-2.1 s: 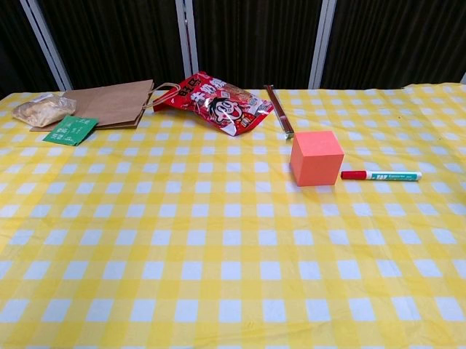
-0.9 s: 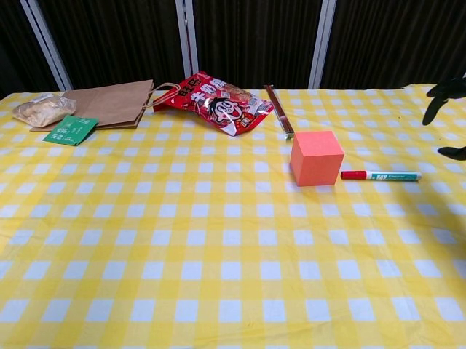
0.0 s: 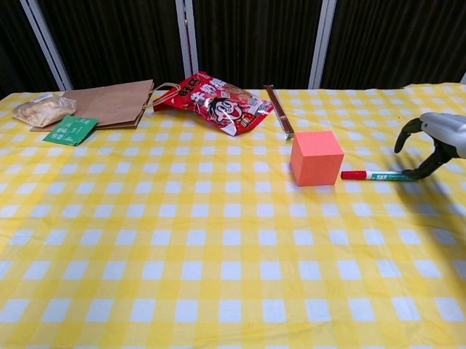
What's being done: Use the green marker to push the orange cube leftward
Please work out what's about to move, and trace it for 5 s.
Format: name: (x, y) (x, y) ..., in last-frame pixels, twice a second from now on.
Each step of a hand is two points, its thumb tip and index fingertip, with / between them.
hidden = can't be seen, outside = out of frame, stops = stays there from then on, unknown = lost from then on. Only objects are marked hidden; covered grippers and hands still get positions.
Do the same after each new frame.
orange cube: (317, 158) (317, 158) (317, 158) (317, 158) (317, 158) (317, 158) (314, 158) (287, 159) (268, 162) (263, 162) (248, 165)
green marker with red cap: (381, 175) (381, 175) (381, 175) (377, 173) (376, 160) (382, 149) (374, 154) (346, 155) (327, 157) (331, 154) (308, 157)
five-fingered robot hand: (403, 172)/(396, 151) (408, 177)/(403, 158) (406, 180)/(399, 161) (396, 179)/(398, 169) (395, 165)/(396, 157) (400, 153)/(401, 145) (391, 158)/(391, 150) (363, 159)/(363, 151) (346, 160)/(346, 152) (349, 158)/(350, 149) (327, 162)/(327, 153)

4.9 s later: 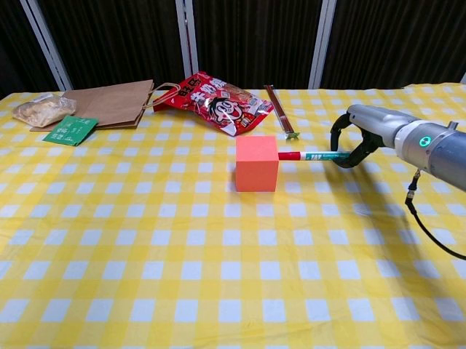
orange cube: (256, 164) (216, 171) (210, 172) (208, 173) (208, 173) (186, 172) (160, 172) (155, 172) stops
green marker with red cap: (316, 156) (278, 164) (284, 170) (286, 177) (274, 180) (248, 179) (221, 182) (233, 175) (323, 145) (371, 163) (386, 178)
five-fingered robot hand: (334, 160)/(334, 151) (298, 168)/(298, 159) (305, 173)/(305, 164) (308, 179)/(308, 169) (296, 183)/(296, 173) (271, 183)/(272, 172) (245, 186)/(245, 176) (255, 179)/(256, 169) (344, 148)/(344, 137) (392, 166)/(392, 156) (418, 162)/(404, 137)

